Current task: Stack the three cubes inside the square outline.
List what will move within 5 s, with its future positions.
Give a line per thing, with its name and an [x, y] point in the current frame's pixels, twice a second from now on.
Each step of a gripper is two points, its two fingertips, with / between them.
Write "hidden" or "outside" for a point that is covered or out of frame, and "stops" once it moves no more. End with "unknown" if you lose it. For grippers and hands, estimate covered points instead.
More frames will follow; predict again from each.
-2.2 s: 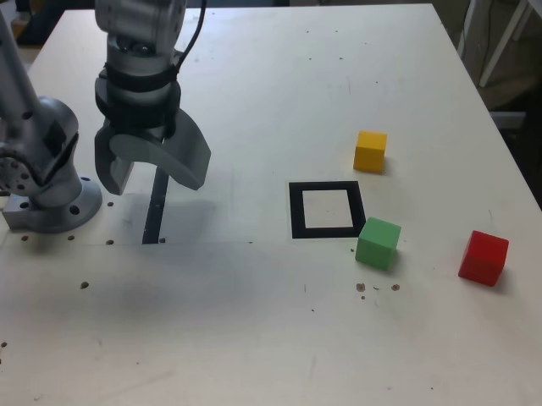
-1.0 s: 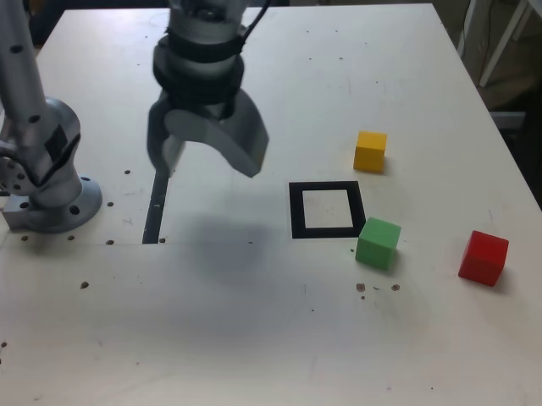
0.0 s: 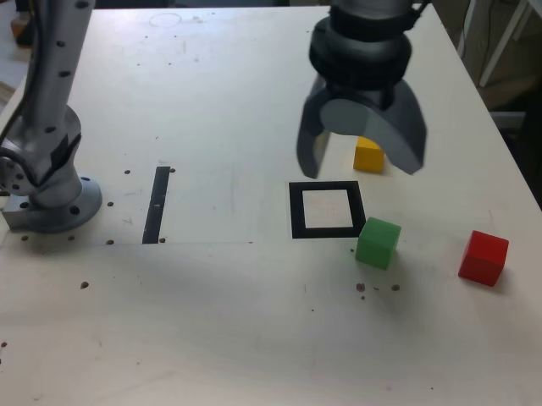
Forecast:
red cube: [484, 258] [484, 258] [484, 258] [484, 258] [484, 258] [484, 258] [478, 257] [472, 255] [454, 205] [379, 149] [363, 161]
gripper: [406, 188]/[321, 164] [484, 211]/[389, 185] [530, 241]/[432, 213] [528, 265]/[436, 235] [536, 287]/[450, 257] [520, 290]/[452, 266] [485, 277]/[455, 266] [484, 274]/[458, 265] [472, 227]/[444, 218] [393, 165]/[366, 159] [353, 173]/[328, 169]

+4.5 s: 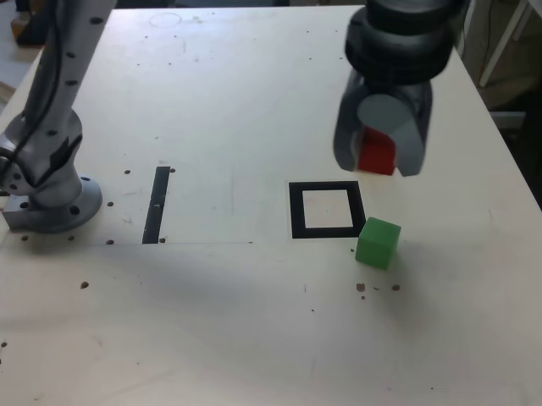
red cube: [379, 149] [363, 161] [347, 173] [331, 184] [329, 190] [327, 196] stops
gripper: [393, 165]/[366, 159] [353, 173]/[328, 169] [339, 188]/[315, 185] [342, 201]/[319, 197] [340, 209]/[317, 206] [379, 219]/[307, 207] [367, 184]/[293, 169] [397, 132]/[325, 111] [403, 153]/[338, 130] [396, 174]/[344, 153] [367, 163]/[344, 154]

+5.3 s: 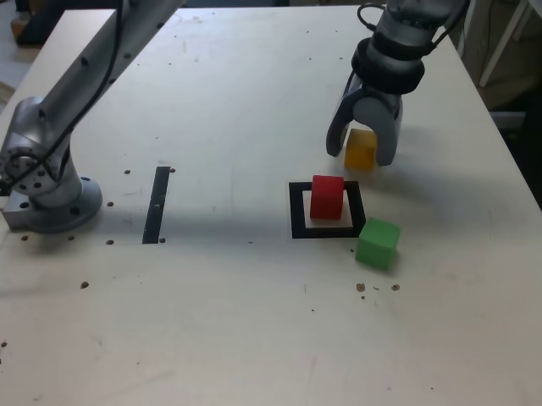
yellow cube: [361, 150] [352, 139] [338, 129] [321, 146] [323, 164] [327, 167] [328, 173] stops
gripper: [366, 163]/[345, 154] [367, 155]/[346, 147] [341, 136]/[316, 130] [332, 160]/[306, 152] [331, 178]/[306, 169] [335, 181]/[310, 172] [378, 192]/[307, 167] [375, 161]/[301, 139] [422, 164]/[341, 131] [427, 219]/[346, 175] [416, 260]/[342, 214]

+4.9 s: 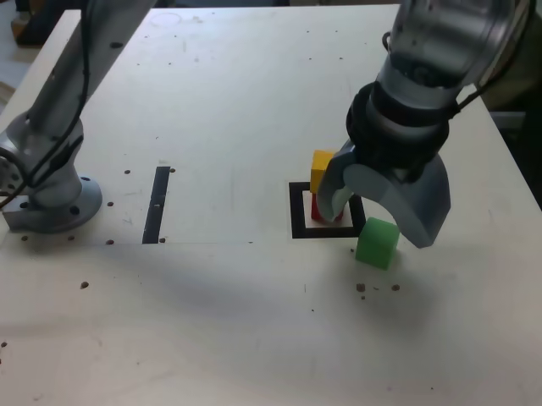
green cube: [378, 244] [378, 244] [378, 244] [377, 244] [372, 243] [360, 212] [343, 161] [328, 130] [320, 132] [325, 140] [328, 146]
gripper: [418, 254]/[342, 208] [407, 275]/[338, 230] [404, 280]/[341, 239] [384, 274]/[347, 250] [369, 263]/[349, 250] [375, 243]/[354, 230] [369, 166]/[345, 157] [335, 149]/[312, 142] [325, 155]/[303, 147] [375, 173]/[305, 149] [376, 175]/[300, 148]

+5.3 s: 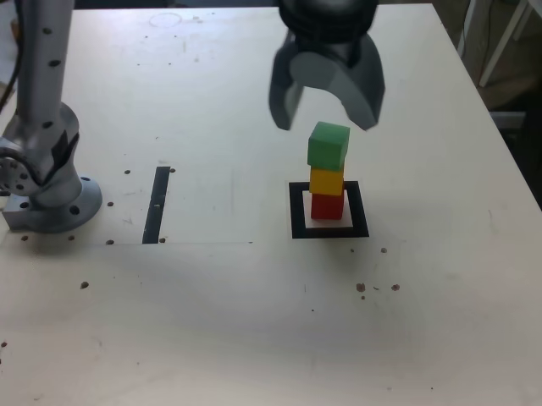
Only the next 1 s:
gripper: [376, 137]/[294, 115] [277, 127]/[198, 105] [211, 185]/[138, 164]

